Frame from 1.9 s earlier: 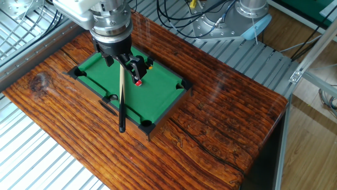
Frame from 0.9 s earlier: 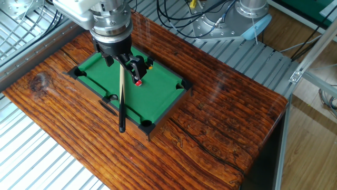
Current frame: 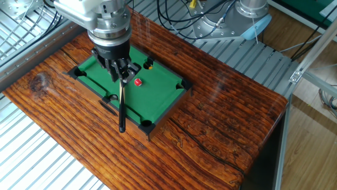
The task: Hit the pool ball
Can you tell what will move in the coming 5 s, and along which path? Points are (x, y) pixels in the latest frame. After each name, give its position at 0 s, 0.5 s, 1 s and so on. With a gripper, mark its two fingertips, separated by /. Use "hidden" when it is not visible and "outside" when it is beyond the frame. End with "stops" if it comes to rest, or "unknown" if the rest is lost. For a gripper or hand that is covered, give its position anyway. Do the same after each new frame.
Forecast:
gripper: (123, 83)/(117, 80) (118, 83)/(116, 82) (116, 82)/(113, 81) (117, 86)/(114, 85) (112, 86)/(109, 86) (112, 89)/(109, 89) (115, 92)/(112, 92) (117, 92)/(114, 92) (118, 86)/(114, 86) (119, 84)/(115, 84) (119, 90)/(109, 91)

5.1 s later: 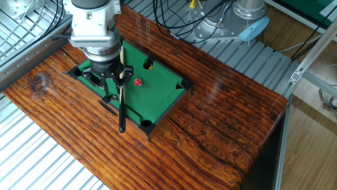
wooden pool cue with black handle: (122, 89) (122, 89) (122, 89) (122, 89) (122, 89) (122, 89) (120, 89) (115, 86) (117, 84) (135, 85) (142, 84)
gripper: (119, 91)/(108, 92) (124, 95)/(112, 96) (128, 96)/(114, 97) (128, 101)/(113, 101) (128, 104)/(114, 105) (126, 105)/(115, 105) (123, 105)/(118, 105) (117, 101)/(114, 101) (120, 100)/(116, 100) (143, 103)/(140, 104) (152, 101)/(149, 102)

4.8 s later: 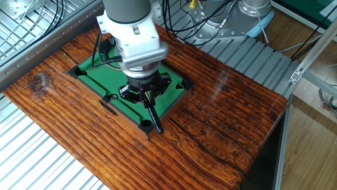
wooden pool cue with black handle: (143, 85) (142, 83) (140, 81) (152, 87) (167, 95) (180, 103) (187, 111) (193, 110) (196, 107) (197, 102) (197, 98)
gripper: (152, 102)/(148, 103) (152, 97)/(148, 98) (148, 95)/(145, 96) (159, 103)/(156, 104) (188, 115)/(186, 117) (207, 110)/(205, 113) (216, 113)/(215, 116) (220, 112)/(219, 115) (222, 110)/(221, 113) (225, 108)/(224, 111) (221, 99)/(220, 102)

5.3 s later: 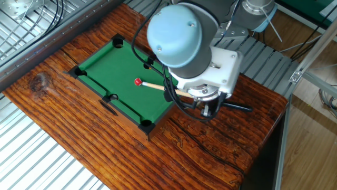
wooden pool cue with black handle: (197, 97) (199, 96) (200, 95) (197, 94) (192, 93) (187, 91) (190, 89) (186, 87) (177, 86) (170, 87) (166, 91)
red pool ball: (138, 82) (138, 82) (138, 82) (138, 82) (135, 81) (131, 80) (131, 80) (123, 80) (110, 80) (102, 80) (102, 81)
gripper: (221, 97)/(220, 100) (224, 95)/(223, 99) (223, 95)/(222, 98) (220, 94)/(219, 97) (216, 93)/(215, 96) (209, 91)/(208, 94) (214, 88)/(213, 91) (204, 85)/(203, 88) (196, 83)/(196, 87) (193, 83)/(192, 86) (189, 87)/(188, 90)

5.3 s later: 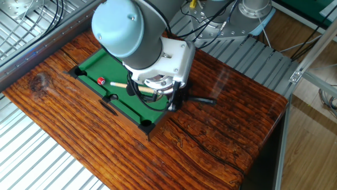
wooden pool cue with black handle: (163, 93) (165, 97) (164, 96) (160, 94) (156, 94) (151, 94) (143, 91) (137, 89) (145, 88) (148, 88) (135, 85)
red pool ball: (101, 81) (101, 81) (101, 81) (101, 81) (101, 81) (98, 80) (95, 78) (93, 77) (92, 77) (92, 76) (86, 71)
gripper: (187, 93)/(186, 96) (189, 101)/(188, 104) (185, 98)/(184, 101) (183, 96)/(182, 99) (178, 96)/(177, 99) (175, 96)/(174, 99) (170, 93)/(169, 96) (160, 91)/(159, 94) (169, 91)/(168, 94) (171, 90)/(170, 93) (158, 87)/(157, 90)

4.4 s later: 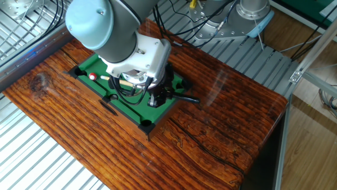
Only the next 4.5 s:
wooden pool cue with black handle: (151, 89) (137, 86) (138, 84) (147, 81) (143, 89) (140, 95) (137, 100) stops
red pool ball: (93, 77) (87, 72) (84, 73) hidden hidden hidden hidden hidden hidden hidden
gripper: (172, 91)/(171, 94) (161, 88)/(160, 91) (160, 87)/(159, 90) (169, 87)/(168, 90) (165, 96)/(164, 99) (159, 105)/(155, 110) (158, 103)/(147, 117) (161, 97)/(149, 113) (164, 88)/(148, 106) (163, 90)/(149, 101)

